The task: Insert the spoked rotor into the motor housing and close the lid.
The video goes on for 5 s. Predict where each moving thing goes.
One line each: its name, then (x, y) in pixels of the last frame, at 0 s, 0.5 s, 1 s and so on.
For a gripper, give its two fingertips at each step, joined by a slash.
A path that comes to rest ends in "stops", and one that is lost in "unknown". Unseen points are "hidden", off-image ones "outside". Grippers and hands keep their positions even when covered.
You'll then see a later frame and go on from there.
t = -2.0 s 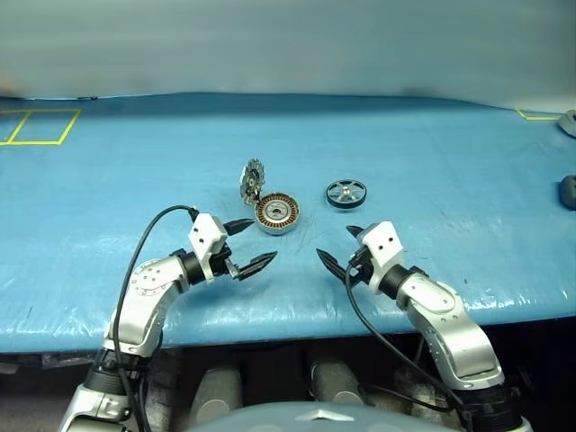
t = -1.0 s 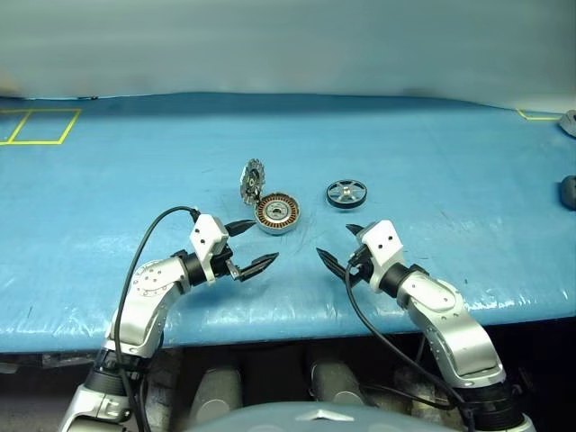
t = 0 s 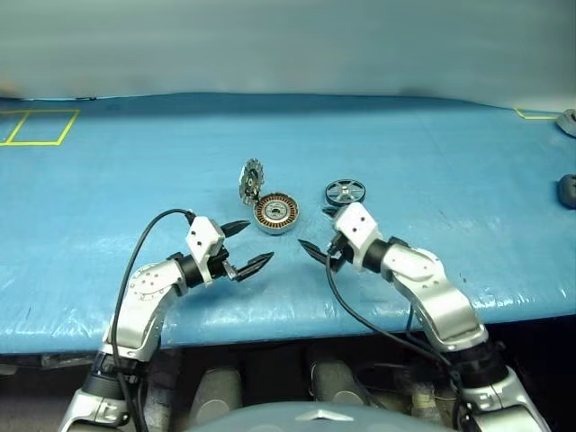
motor housing with copper coils: (277, 213) (277, 213) (275, 213) (274, 214) (274, 214) (285, 222) (303, 235) (311, 242) (307, 245) stops
round silver motor lid: (252, 182) (252, 182) (252, 182) (250, 183) (249, 183) (265, 188) (292, 196) (305, 198) (304, 201) (307, 200) (310, 200)
left gripper: (251, 221)/(275, 252) (231, 226)/(257, 252) (229, 229)/(256, 254) (232, 228)/(259, 253) (235, 228)/(262, 254) (243, 227)/(270, 254) (255, 226)/(279, 254) (262, 225)/(286, 255) (260, 231)/(284, 260) stops
right gripper: (298, 239)/(322, 210) (284, 229)/(289, 198) (285, 224)/(288, 200) (282, 222)/(282, 204) (280, 221)/(276, 210) (289, 230)/(285, 219) (305, 245)/(303, 232) (310, 254)/(310, 240) (307, 259)/(308, 242) (305, 265)/(308, 234) (311, 229)/(336, 208)

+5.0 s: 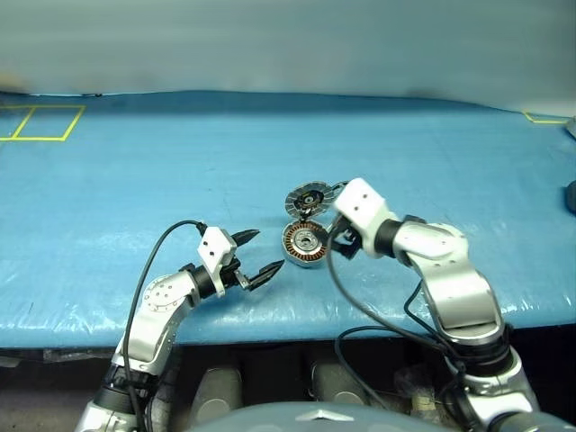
small metal ring: hidden (378, 248) (378, 248) (375, 249) (364, 239) (312, 236) (309, 238) stops
left gripper: (260, 231)/(284, 260) (280, 218)/(303, 253) (281, 224)/(301, 260) (276, 229)/(296, 264) (274, 230)/(293, 265) (277, 232)/(297, 268) (272, 246)/(289, 282) (269, 252)/(286, 288) (270, 251)/(287, 287) (272, 248)/(289, 285) (273, 247)/(290, 284)
right gripper: (311, 229)/(336, 208) (360, 243)/(392, 233) (361, 251)/(392, 243) (369, 251)/(377, 247) (359, 240)/(368, 237) (310, 239)/(319, 232) (306, 240)/(313, 234) (304, 240)/(312, 234) (304, 240)/(311, 234) (302, 243)/(314, 232) (303, 238)/(314, 229)

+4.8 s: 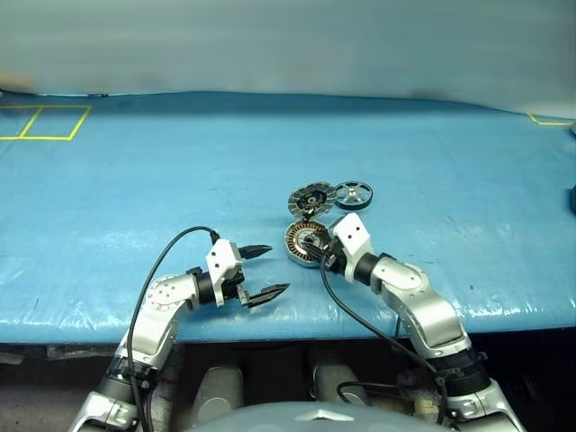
left gripper: (273, 247)/(290, 284) (274, 246)/(292, 283) (273, 245)/(291, 281) (271, 246)/(290, 282) (269, 248)/(289, 283) (268, 249)/(287, 284) (264, 250)/(286, 282) (261, 251)/(285, 281) stops
right gripper: (301, 243)/(315, 230) (308, 231)/(312, 228) (305, 238)/(309, 235) (304, 231)/(308, 229) (304, 225)/(307, 223) (302, 221)/(306, 219) (302, 228)/(306, 225) (311, 226)/(314, 224) (361, 193)/(364, 189) (353, 200)/(355, 187) (351, 205)/(353, 188)

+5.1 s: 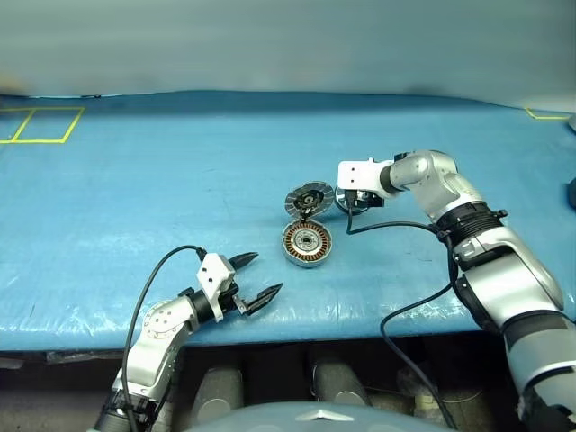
spoked rotor: (353, 197) (347, 192) (350, 195) (356, 209) (364, 227) (349, 228) (328, 227) (318, 231) (311, 237) stops
left gripper: (258, 254)/(283, 283) (258, 257)/(282, 287) (258, 257)/(282, 286) (260, 258)/(284, 288) (263, 259)/(287, 291) (267, 247)/(290, 282) (265, 244)/(288, 279) (265, 244)/(289, 279) (266, 246)/(290, 281) (266, 245)/(290, 279) (263, 239)/(288, 272)
right gripper: (351, 205)/(354, 188) (356, 201)/(358, 184) (351, 203)/(353, 188) (355, 218)/(359, 202) (362, 236)/(369, 219) (349, 241)/(358, 219) (328, 242)/(336, 219) (320, 247)/(328, 222) (314, 253)/(323, 225) (309, 249)/(318, 225) (308, 237)/(313, 227)

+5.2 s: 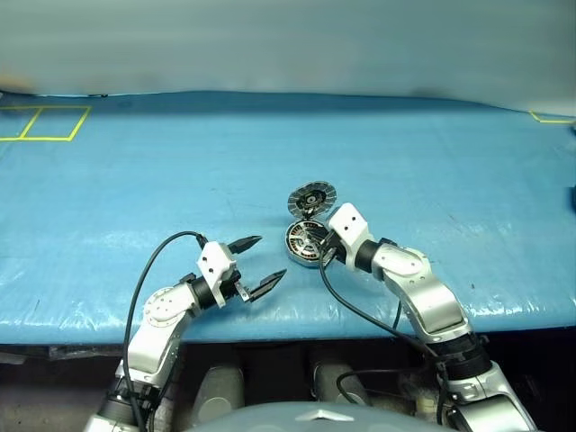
round silver motor lid: (312, 199) (312, 199) (312, 199) (317, 202) (320, 216) (319, 239) (317, 238) (316, 238) (314, 237) (310, 238) (306, 238)
left gripper: (262, 237)/(287, 269) (261, 229)/(286, 259) (254, 163)/(276, 177) (292, 167)/(294, 171) (329, 203)/(331, 208) (334, 246)/(333, 251) (320, 235)/(320, 241) (296, 251)/(297, 256) (272, 267)/(275, 271) (269, 269)/(272, 273) (273, 266)/(276, 270)
right gripper: (307, 232)/(311, 229) (305, 235)/(309, 231) (319, 280)/(321, 276) (329, 286)/(331, 282) (343, 294)/(346, 291) (357, 266)/(360, 264) (340, 242)/(345, 237) (323, 244)/(335, 229) (305, 246)/(325, 222) (298, 244)/(317, 223) (293, 243)/(313, 222)

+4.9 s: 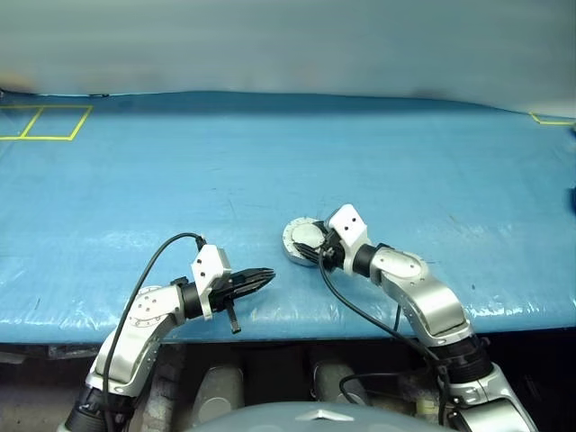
round silver motor lid: (306, 238) (306, 238) (311, 239) (314, 242) (317, 244) (317, 245) (316, 245) (315, 245) (315, 245) (314, 245) (309, 243)
left gripper: (273, 270)/(275, 274) (275, 252)/(278, 257) (273, 229)/(275, 232) (293, 237)/(296, 240) (299, 236)/(301, 240) (298, 236)/(300, 240) (296, 237)/(299, 241) (296, 238)/(298, 241) (295, 239)/(297, 243) (293, 241)/(295, 245) (291, 249)/(292, 253)
right gripper: (293, 243)/(313, 222) (292, 244)/(312, 223) (296, 245)/(318, 224) (300, 247)/(321, 228) (303, 248)/(324, 230) (312, 249)/(334, 231) (334, 244)/(342, 237) (324, 257)/(327, 255) (320, 251)/(324, 249) (328, 249)/(331, 248) (322, 248)/(326, 247)

